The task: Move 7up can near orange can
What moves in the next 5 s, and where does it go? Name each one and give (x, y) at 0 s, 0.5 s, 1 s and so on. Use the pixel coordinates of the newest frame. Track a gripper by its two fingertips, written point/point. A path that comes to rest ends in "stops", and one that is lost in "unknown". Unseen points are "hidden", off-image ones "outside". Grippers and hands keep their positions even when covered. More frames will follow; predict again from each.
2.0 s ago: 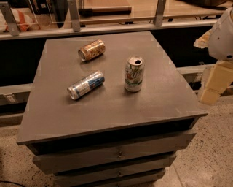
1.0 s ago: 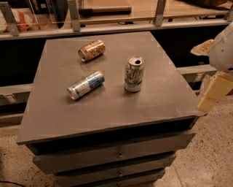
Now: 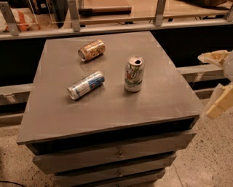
robot gripper: (205, 118)/(199, 58) (191, 110)/(192, 54) (166, 96)/(174, 51) (154, 87)/(159, 46) (150, 82)/(150, 46) (149, 81)/(145, 47) (147, 79)/(141, 49) (149, 78)/(143, 47) (151, 76)/(145, 45) (152, 77)/(145, 44) (151, 82)/(141, 47)

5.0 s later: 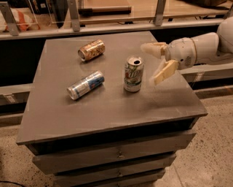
7up can: (134, 74) (134, 74) (133, 73) (131, 72) (127, 73) (125, 59) (130, 42) (130, 35) (124, 33) (118, 37) (115, 41)
robot gripper: (151, 82)/(141, 47) (147, 85)/(137, 49) (139, 83)/(131, 53) (127, 79)/(124, 59) (121, 79)/(119, 62) (119, 64)/(118, 48) (122, 48)/(123, 33) (121, 39)/(123, 26) (115, 35)/(118, 24) (109, 39)/(112, 28) (106, 43)/(110, 32)

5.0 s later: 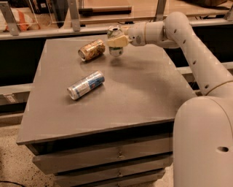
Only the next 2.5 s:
7up can: (115, 41) (113, 44) (112, 45) stops
robot gripper: (106, 43)/(110, 32) (104, 46)/(107, 35) (102, 47)/(106, 36) (102, 49)/(108, 36) (105, 53)/(114, 35) (108, 57)/(120, 34)

